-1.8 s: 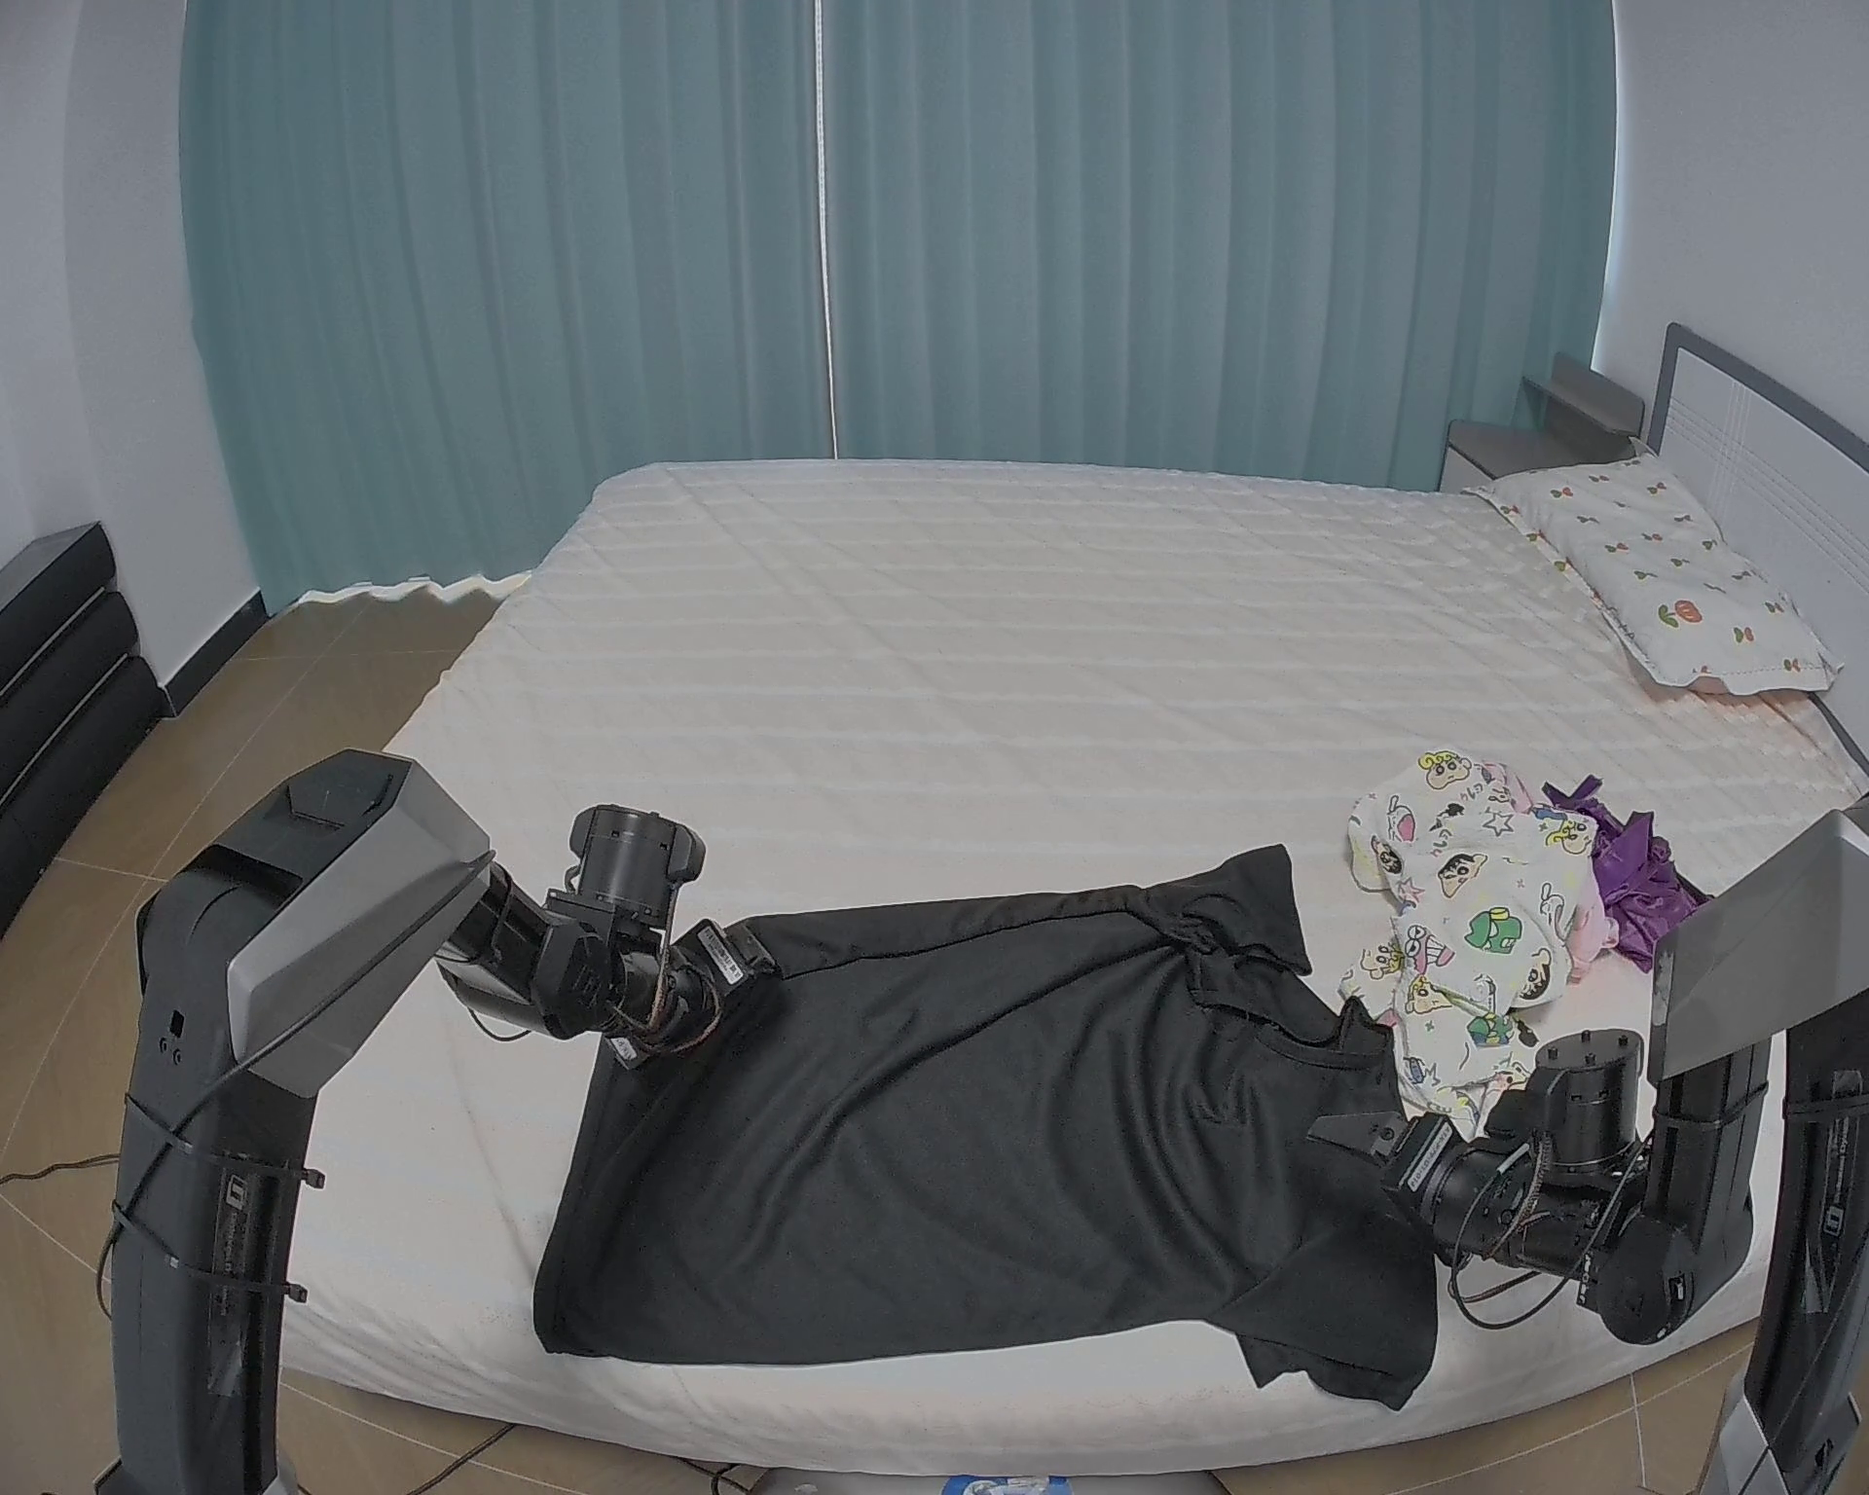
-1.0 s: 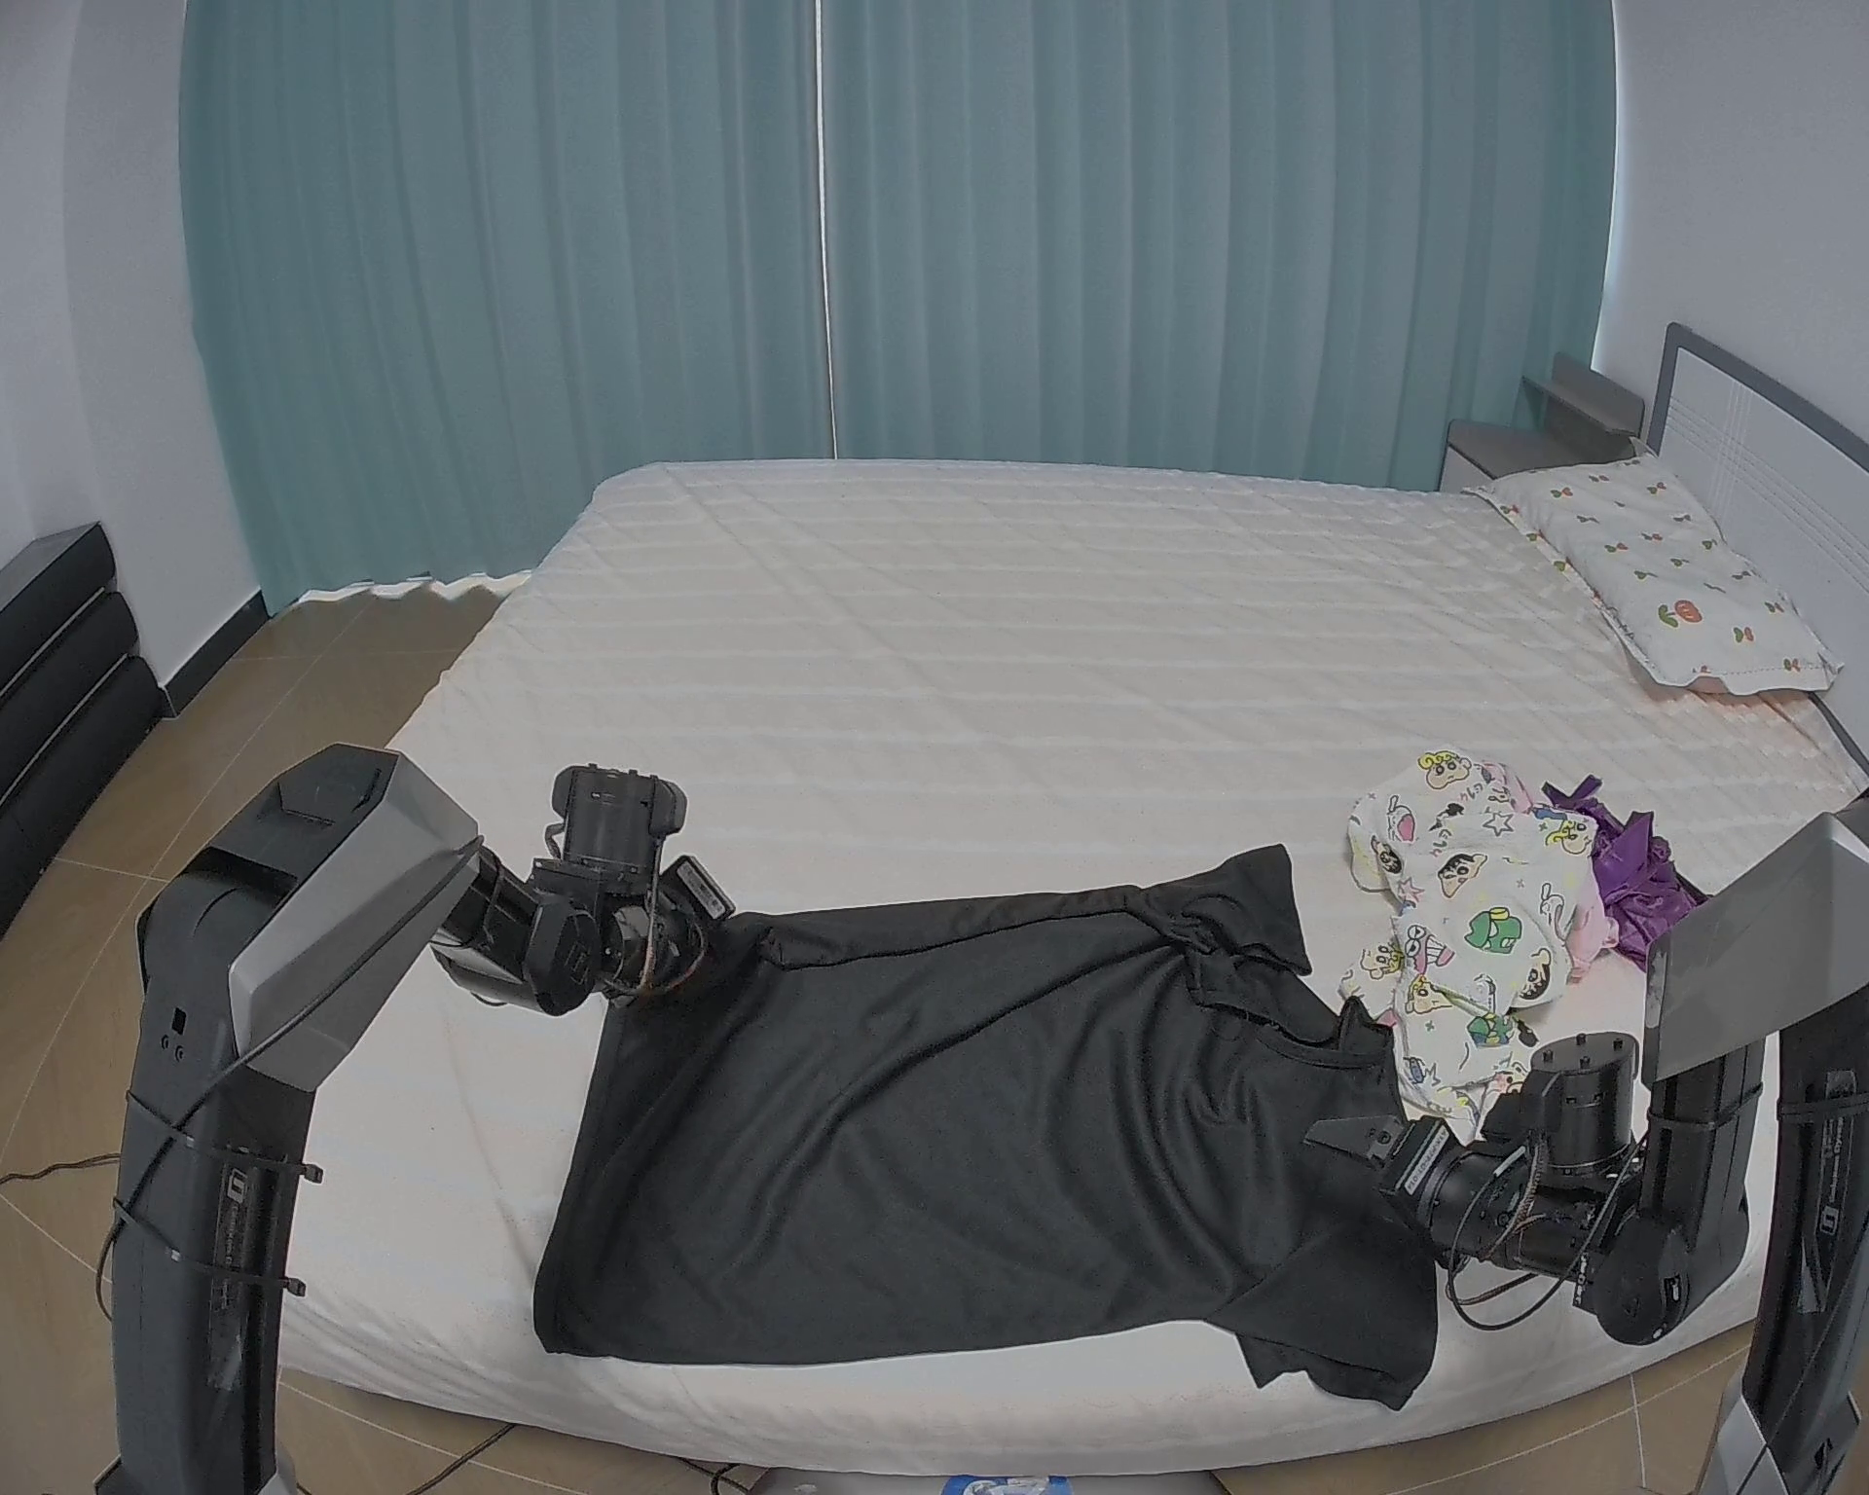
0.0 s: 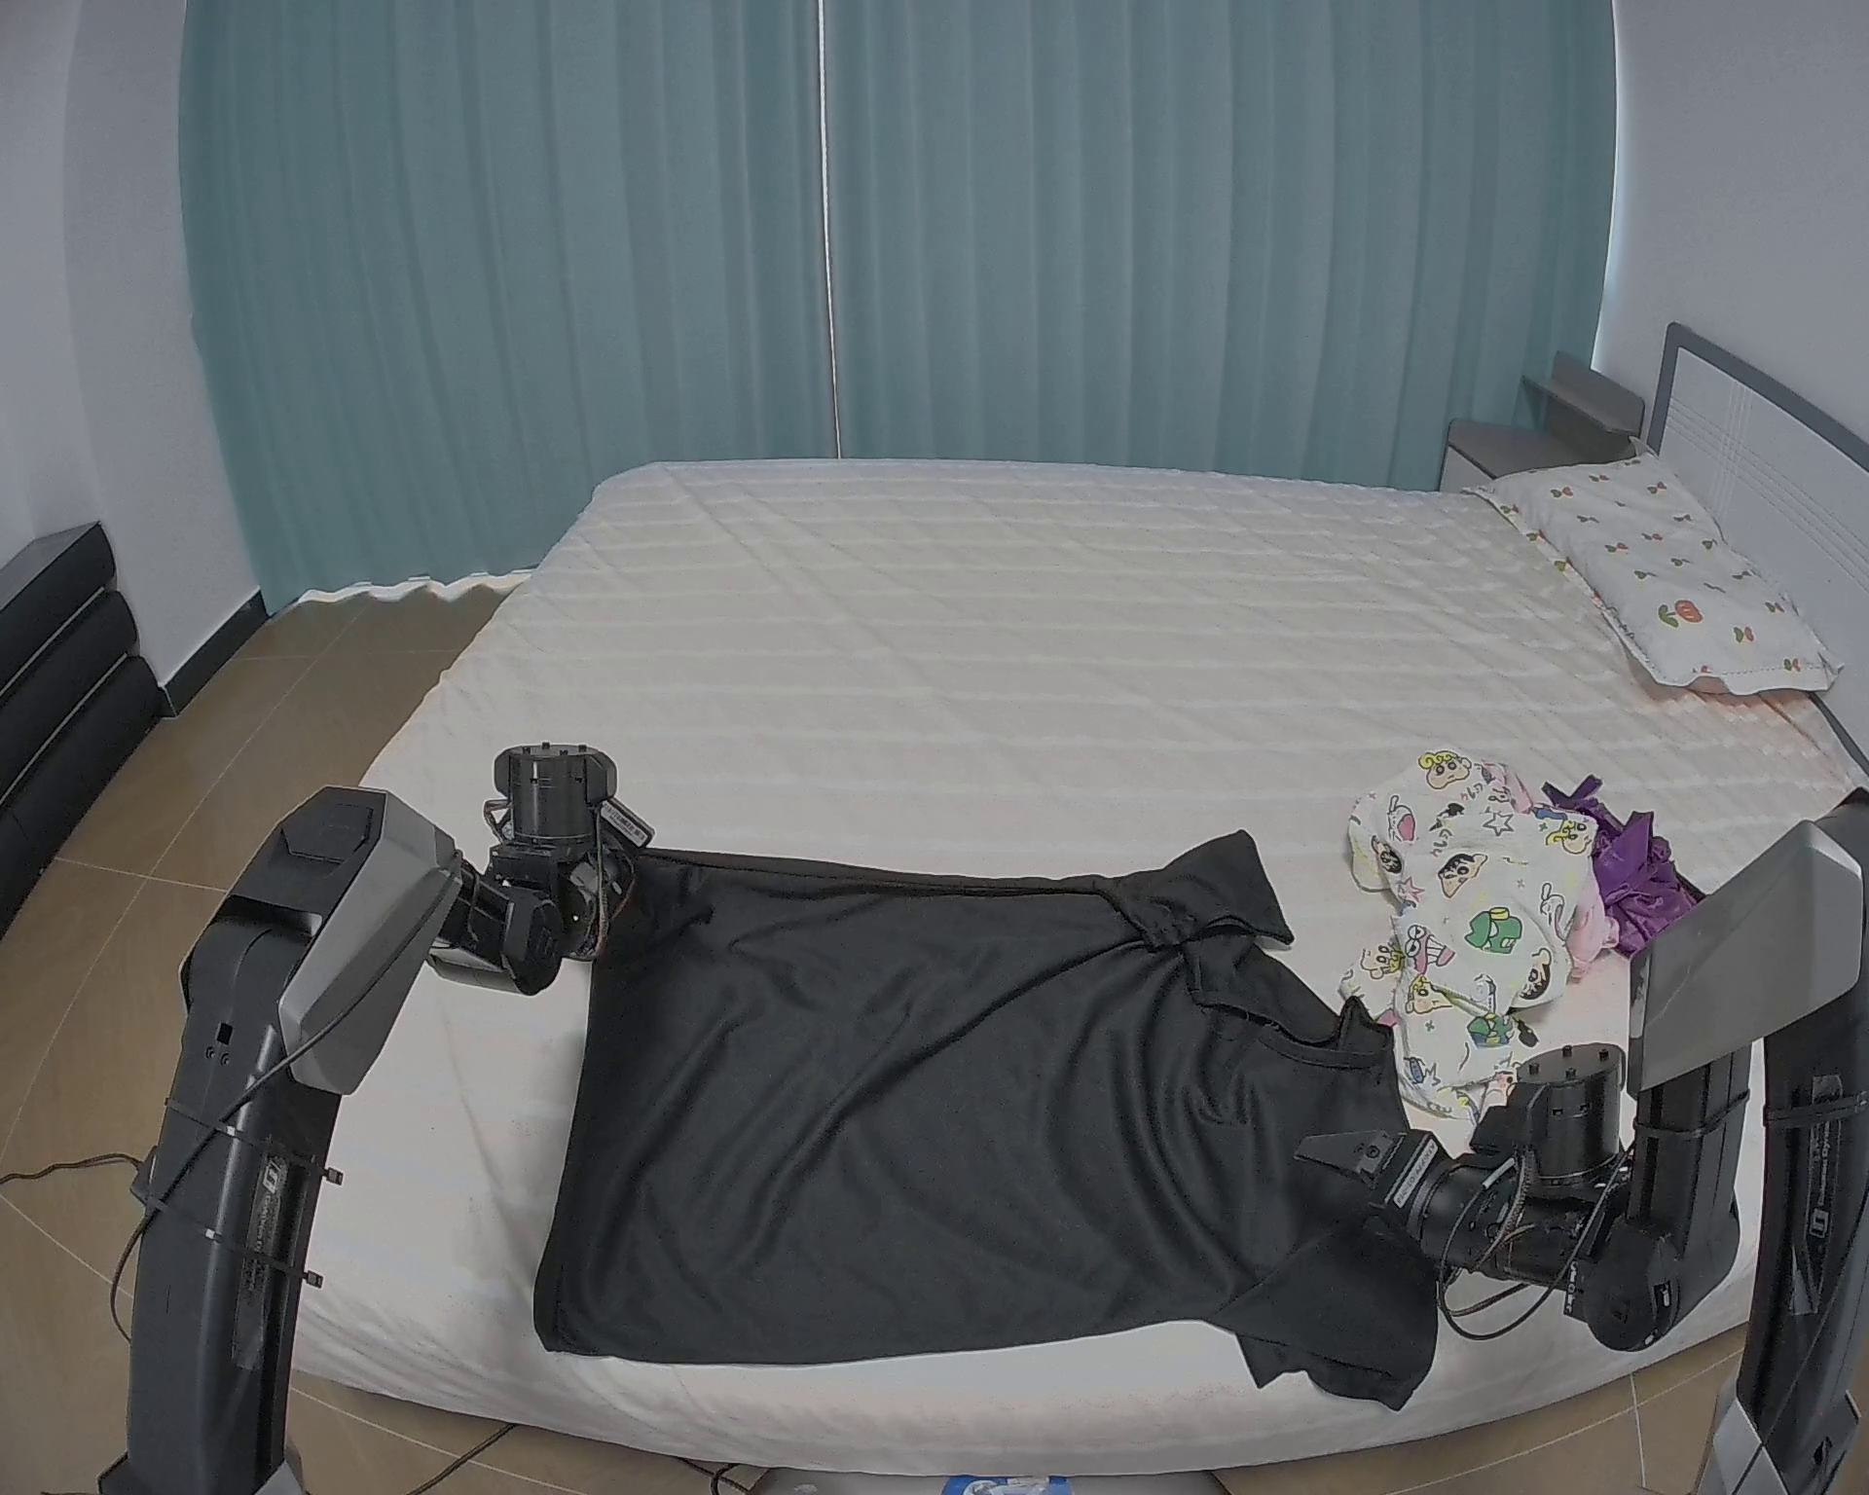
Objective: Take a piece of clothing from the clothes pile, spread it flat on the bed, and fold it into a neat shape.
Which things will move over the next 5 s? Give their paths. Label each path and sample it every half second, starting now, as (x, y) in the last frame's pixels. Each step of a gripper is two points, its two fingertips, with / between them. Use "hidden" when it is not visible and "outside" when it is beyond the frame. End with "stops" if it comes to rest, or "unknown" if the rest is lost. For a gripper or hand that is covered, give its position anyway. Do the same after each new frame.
white cartoon-print garment: (1472, 934) (1472, 934) (1472, 934) (1472, 934) (1474, 934) (1497, 931) (1508, 930) (1500, 919) (1492, 906) (1502, 922) (1515, 934)
purple garment: (1632, 879) (1632, 879) (1632, 879) (1632, 879) (1632, 879) (1648, 882) (1659, 885) (1652, 876) (1643, 865) (1654, 881) (1667, 894)
robot's left gripper: (587, 861)/(619, 817) (569, 910)/(614, 811) (577, 932)/(621, 828) (576, 946)/(622, 841) (576, 950)/(622, 844) (576, 949)/(622, 842) (572, 954)/(622, 850) (577, 965)/(632, 863) (572, 962)/(632, 864) (573, 964)/(632, 866) (584, 980)/(649, 886)
robot's right gripper: (1307, 1141)/(1371, 1215) (1335, 1023)/(1391, 1107) (1266, 912)/(1346, 988) (1168, 880)/(1261, 943) (1257, 897)/(1339, 964) (1413, 921)/(1481, 993) (1413, 900)/(1484, 972) (1348, 915)/(1433, 978) (1333, 915)/(1419, 977) (1307, 922)/(1396, 980) (1286, 966)/(1375, 1019)

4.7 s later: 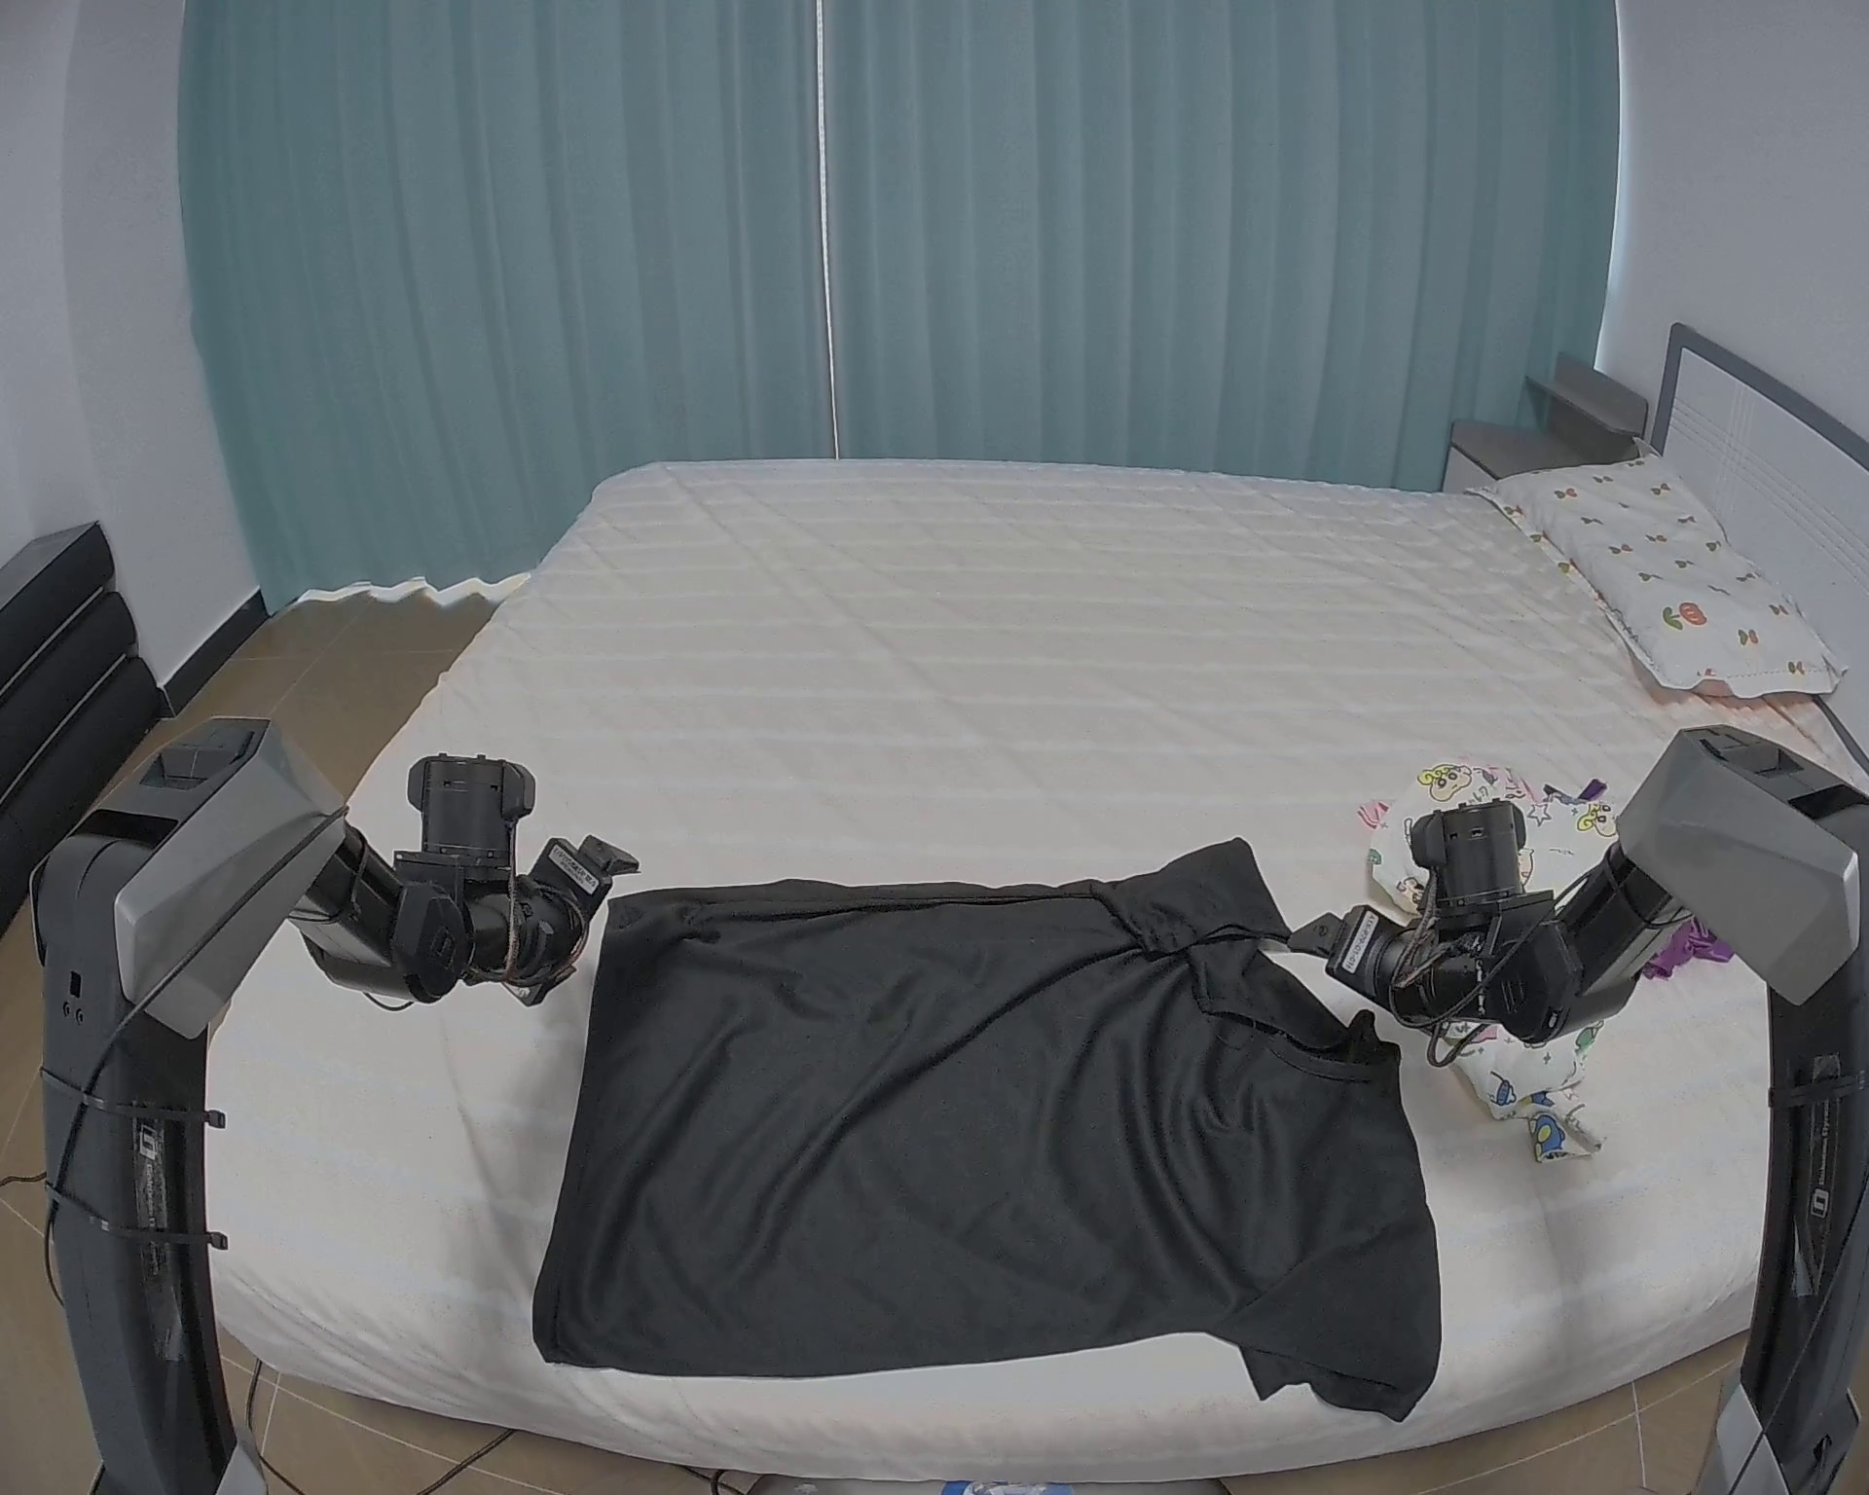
black T-shirt: (990, 1130) (1003, 1134) (1017, 1138) (1021, 1139) (1024, 1137) (1036, 1134) (1043, 1133) stops
robot's right gripper: (1298, 943)/(1388, 998) (1280, 973)/(1368, 1025) (1292, 974)/(1377, 1028) (1358, 1009)/(1363, 1012) (1421, 1004)/(1426, 1007) (1473, 1024)/(1478, 1027) (1428, 957)/(1505, 1013) (1243, 849)/(1328, 921) (1179, 883)/(1259, 956) (1191, 857)/(1266, 932) (1211, 706)/(1276, 782)

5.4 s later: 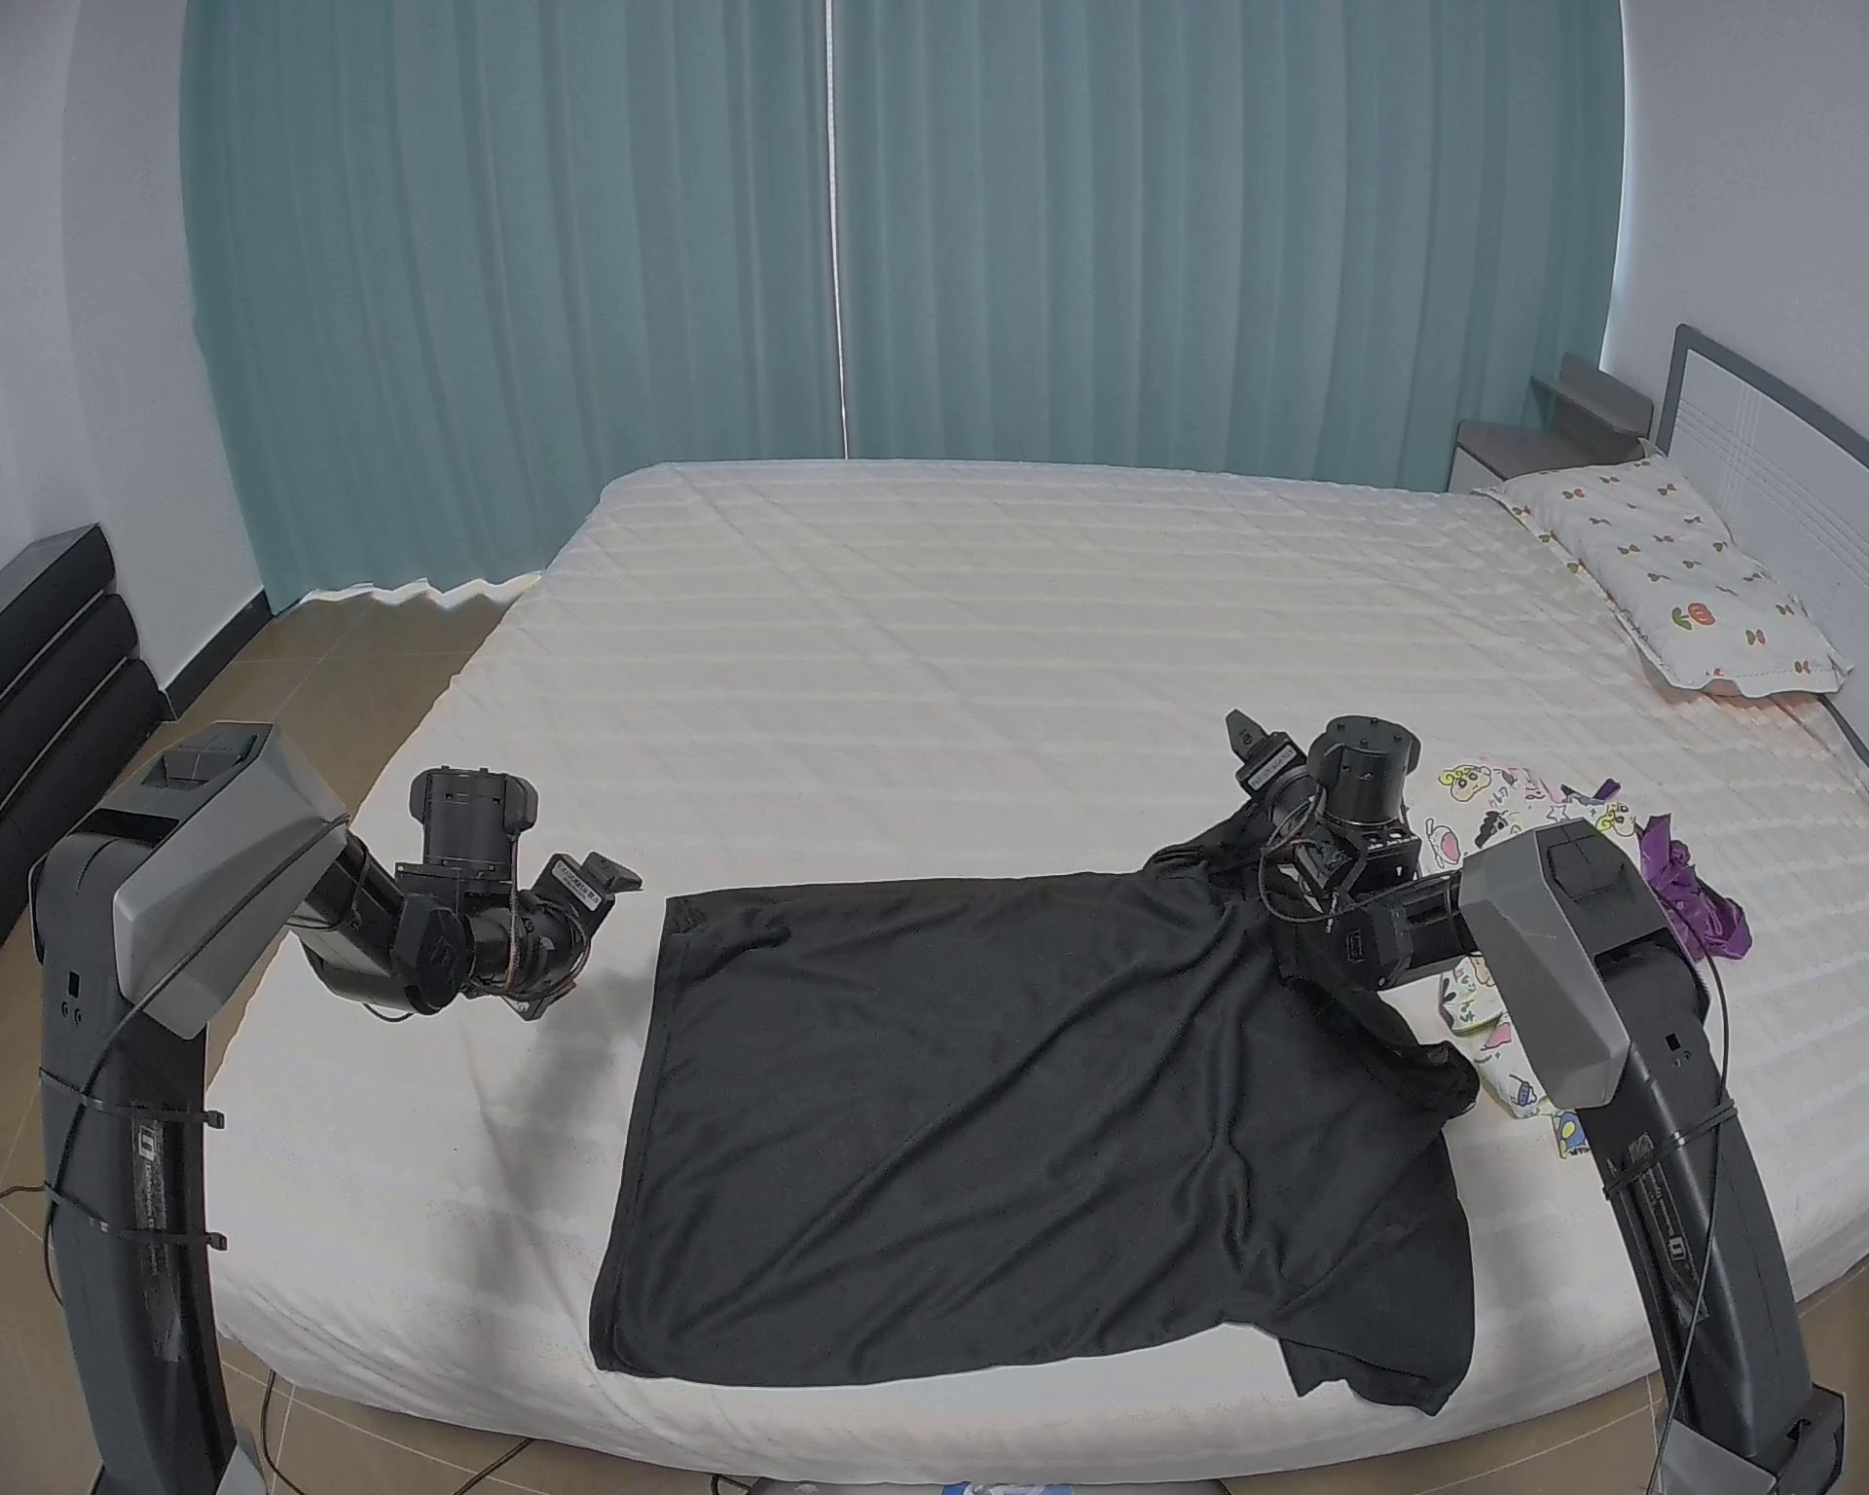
robot's right gripper: (1239, 697)/(1303, 769) (1258, 702)/(1328, 768) (1296, 837)/(1372, 890) (1308, 889)/(1363, 922) (1363, 888)/(1367, 891) (1330, 886)/(1381, 918) (1317, 909)/(1342, 924) (1360, 885)/(1364, 887) (1338, 858)/(1404, 907) (1288, 898)/(1378, 929) (1319, 916)/(1415, 937)

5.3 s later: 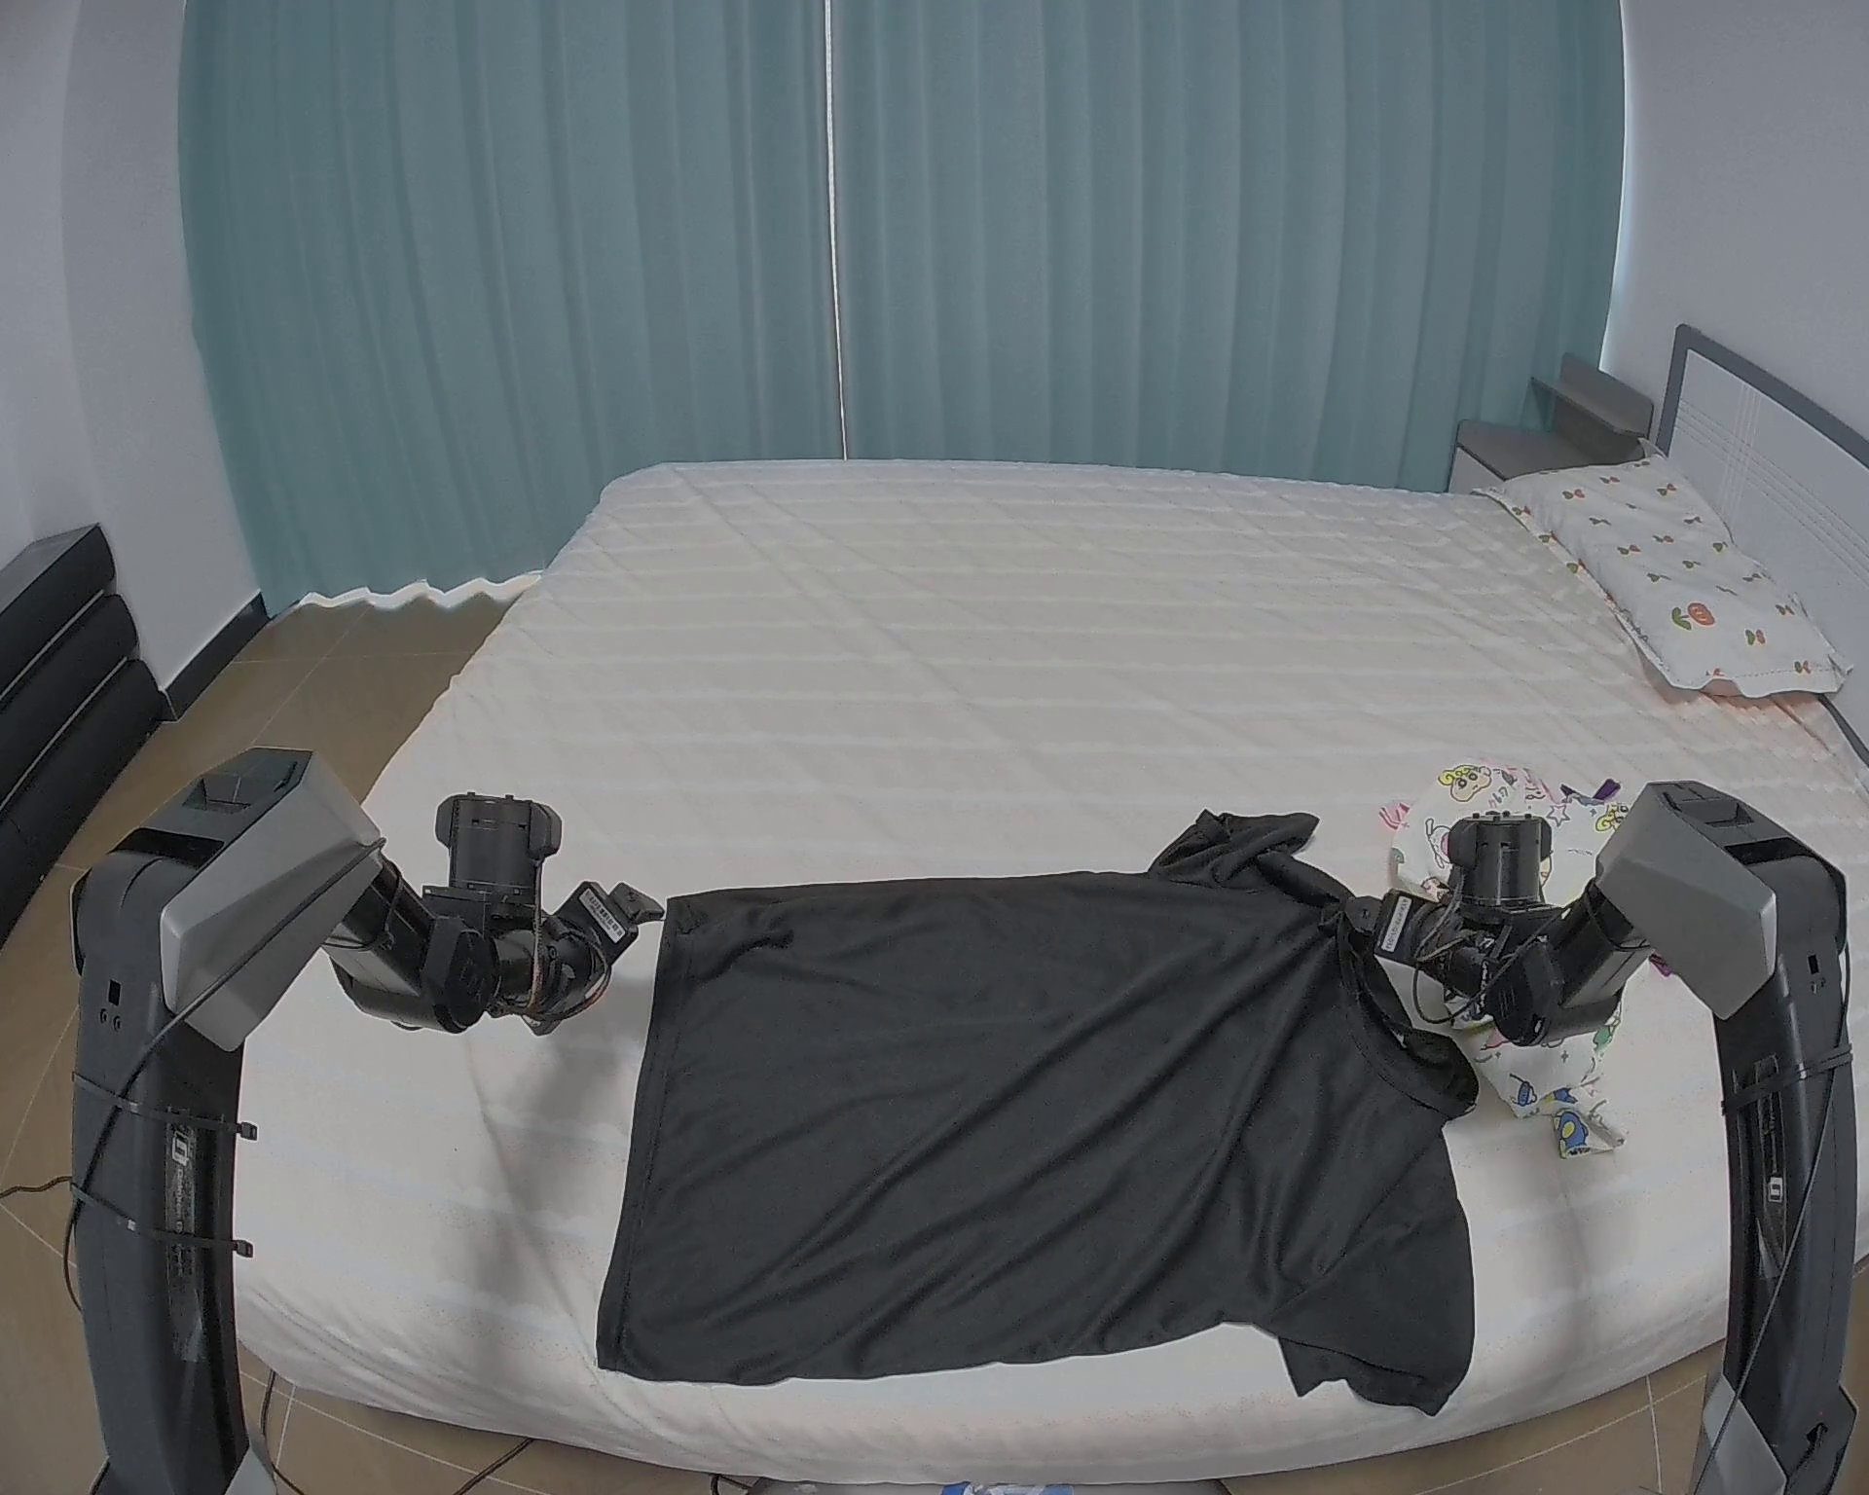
robot's right gripper: (1363, 895)/(1452, 928) (1410, 868)/(1484, 922) (1320, 879)/(1406, 921) (1358, 912)/(1364, 914) (1403, 890)/(1408, 893) (1388, 877)/(1449, 914) (1366, 835)/(1439, 893) (1264, 824)/(1345, 882) (1288, 800)/(1364, 861) (1331, 749)/(1400, 814) (1328, 820)/(1405, 884)

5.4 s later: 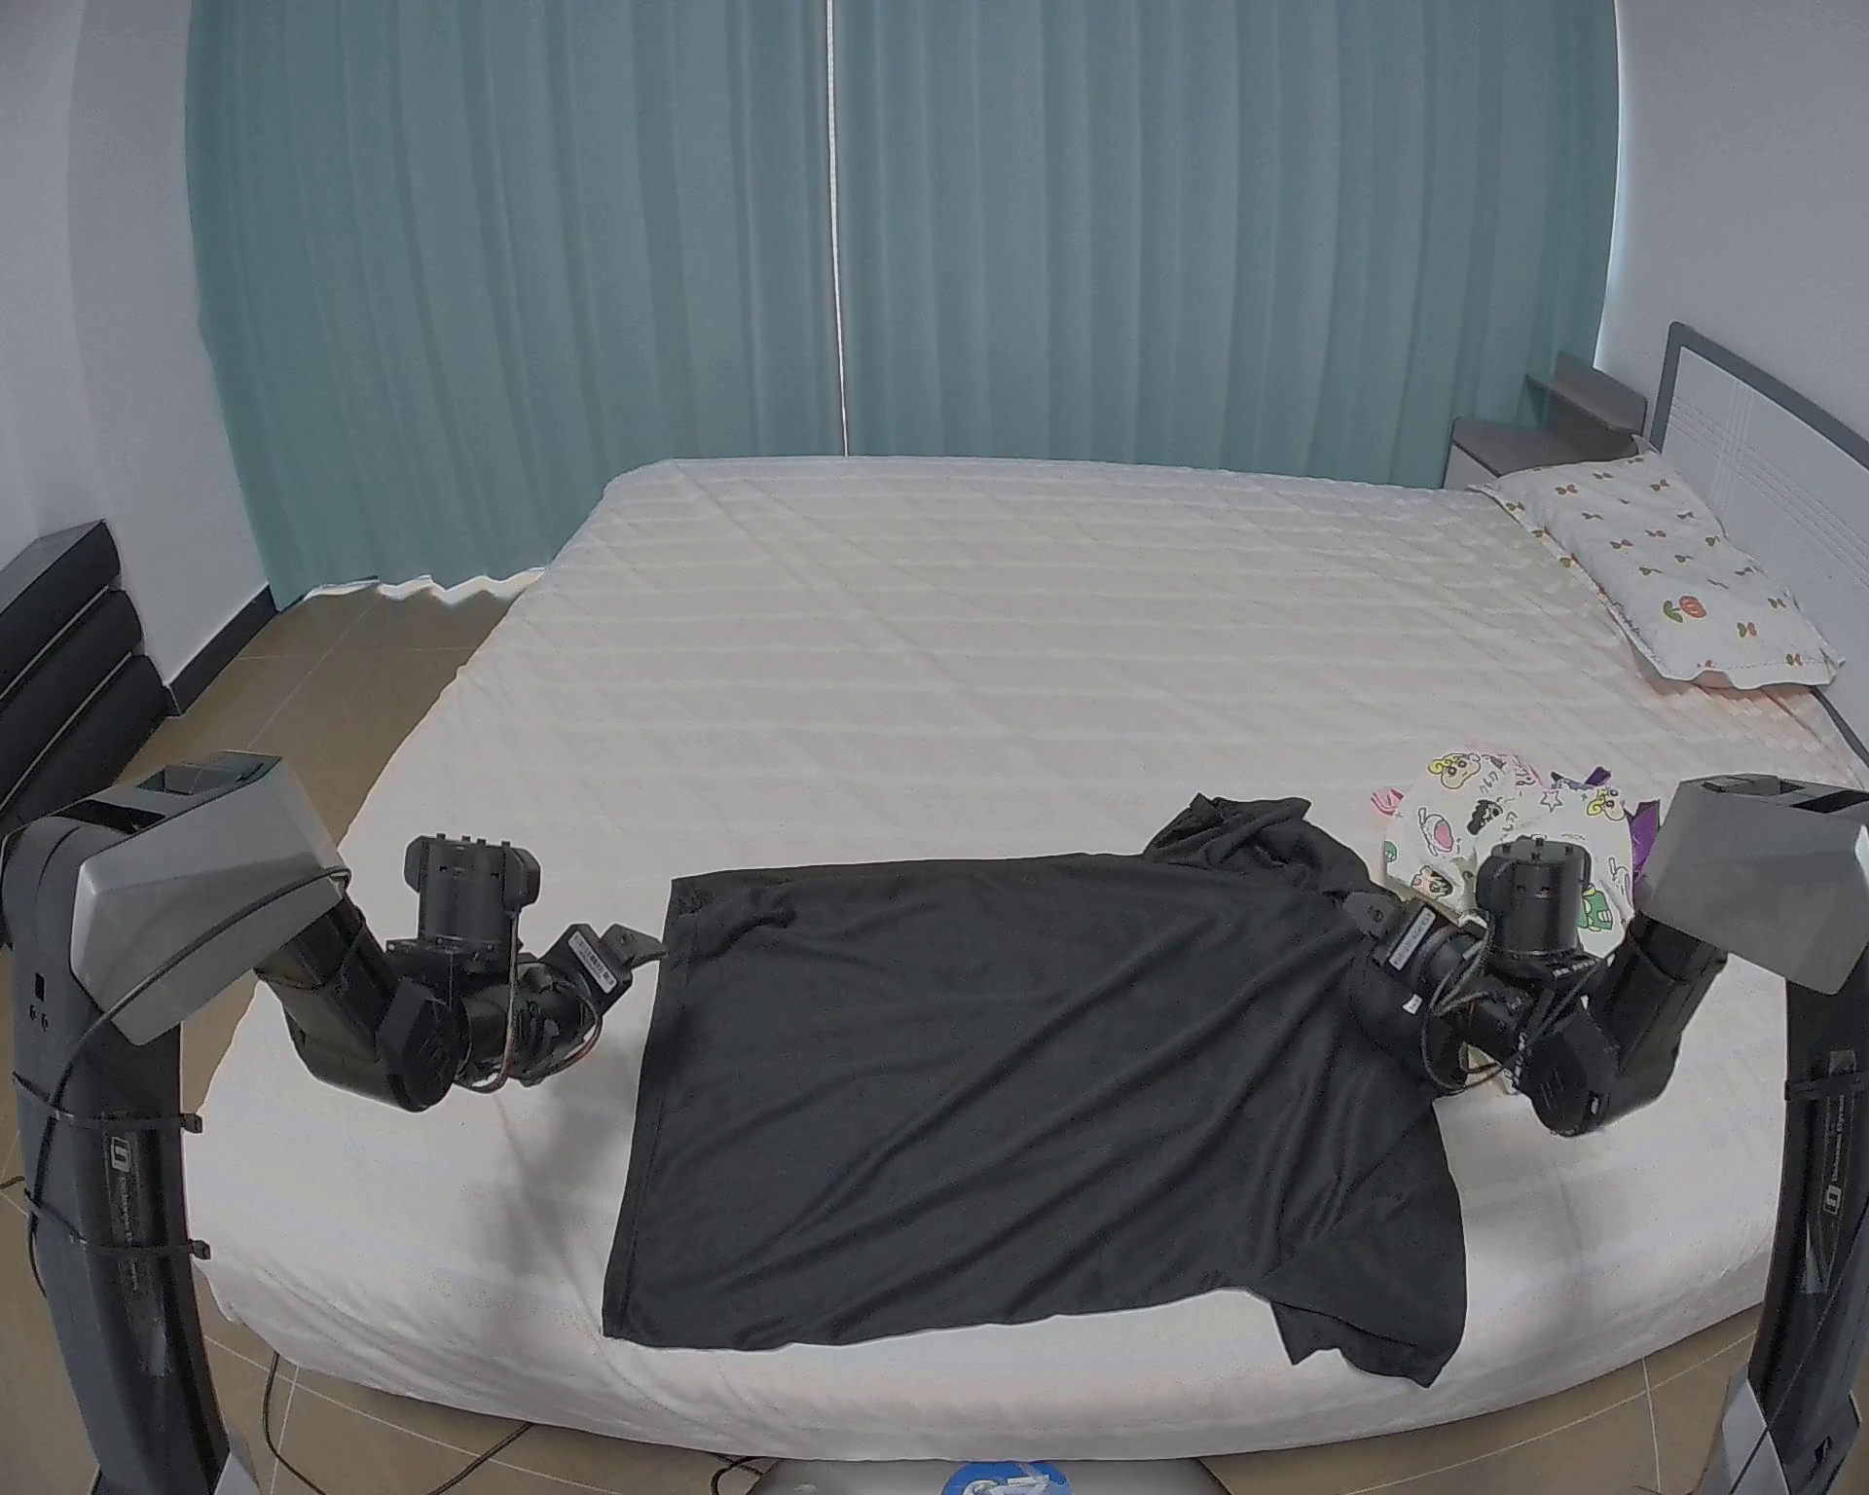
black T-shirt: (1057, 1086) (1057, 1081) (1057, 1076) (1058, 1070) (1062, 1065) (1065, 1059) (1063, 1056) (1061, 1052) (1055, 1042) (1050, 1030) (1044, 1018)
white cartoon-print garment: (1519, 908) (1516, 904) (1514, 900) (1513, 896) (1513, 896) (1513, 896) (1513, 896) (1513, 896) (1507, 887) (1500, 875) (1494, 864)
purple garment: (1671, 879) (1668, 877) (1666, 875) (1665, 873) (1665, 873) (1665, 873) (1665, 873) (1665, 873) (1659, 863) (1652, 850) (1646, 838)
robot's left gripper: (583, 1052)/(663, 971) (587, 1312)/(701, 1261) (597, 1315)/(718, 1274) (598, 1296)/(713, 1259) (611, 1249)/(617, 1246) (583, 1206)/(588, 1202) (583, 1199)/(588, 1195) (590, 1205)/(595, 1201) stops
robot's right gripper: (1364, 915)/(1445, 978) (1418, 1031)/(1489, 1102) (1429, 1074)/(1498, 1145) (1429, 1074)/(1498, 1145) (1425, 1103)/(1499, 1157) (1386, 1118)/(1464, 1167) (1389, 1103)/(1414, 1118) (1393, 1047)/(1400, 1051) (1405, 1061)/(1477, 1108) (1418, 1187)/(1497, 1217) (1400, 1224)/(1481, 1254)

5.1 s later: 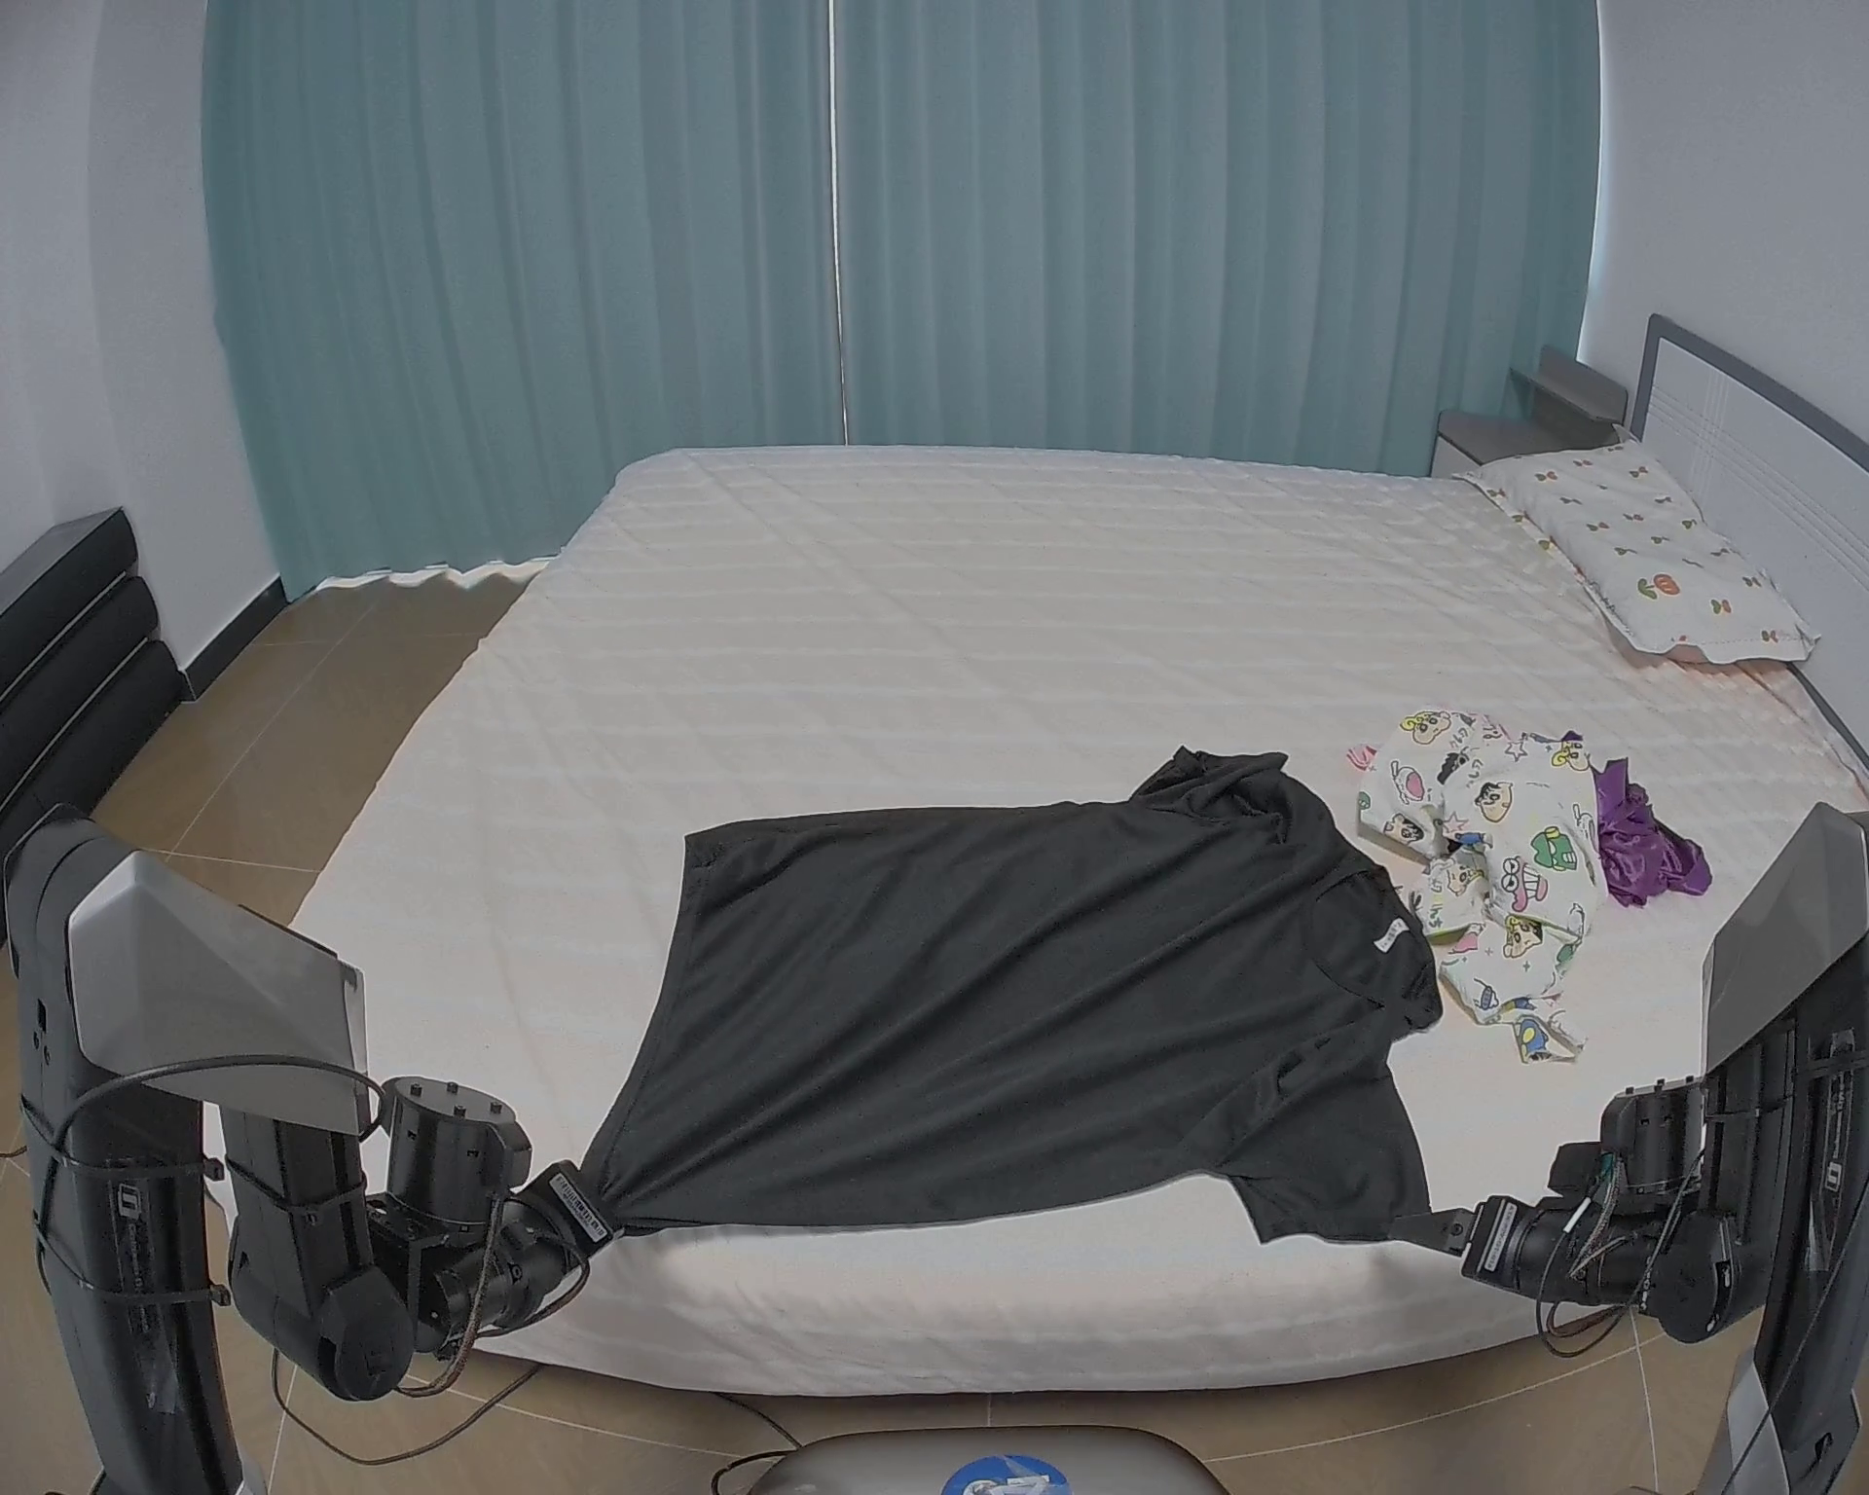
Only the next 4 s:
black T-shirt: (1043, 1016) (1040, 1004) (1043, 1012) (1047, 1026) (1051, 1039) (1042, 1059) (1039, 1069) (1037, 1069) (1041, 1048)
robot's left gripper: (594, 1213)/(599, 1209) (593, 1207)/(599, 1203) (593, 1205)/(599, 1201) (594, 1206)/(600, 1203) (587, 1235)/(593, 1232) (572, 1267)/(579, 1265) (584, 1281)/(590, 1279) (581, 1289)/(588, 1287) (581, 1222)/(588, 1220)
robot's right gripper: (1399, 1218)/(1478, 1251) (1357, 1161)/(1438, 1199) (1410, 1200)/(1414, 1202) (1489, 1230)/(1493, 1232) (1502, 1294)/(1507, 1295) (1513, 1303)/(1518, 1305) (1551, 1321)/(1557, 1322) (1548, 1235)/(1554, 1236) (1529, 1118)/(1534, 1120)

